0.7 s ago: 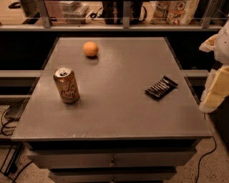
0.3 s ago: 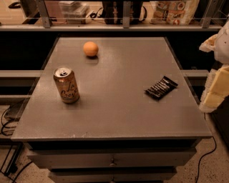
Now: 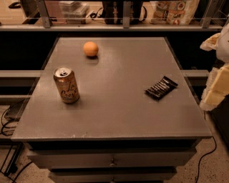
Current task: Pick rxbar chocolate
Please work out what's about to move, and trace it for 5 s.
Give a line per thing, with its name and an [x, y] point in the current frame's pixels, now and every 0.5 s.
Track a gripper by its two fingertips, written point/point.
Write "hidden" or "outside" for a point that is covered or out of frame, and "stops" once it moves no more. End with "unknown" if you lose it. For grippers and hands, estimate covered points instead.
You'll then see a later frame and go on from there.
robot gripper: [205, 108]/[203, 97] [173, 105]/[176, 91] [157, 103]/[162, 88] [154, 98]/[160, 84] [162, 92]/[170, 79] [157, 93]/[164, 80] [151, 95]/[159, 82] [149, 97]/[159, 82] [149, 99]/[160, 82] [150, 97]/[160, 82] [152, 95]/[159, 84]

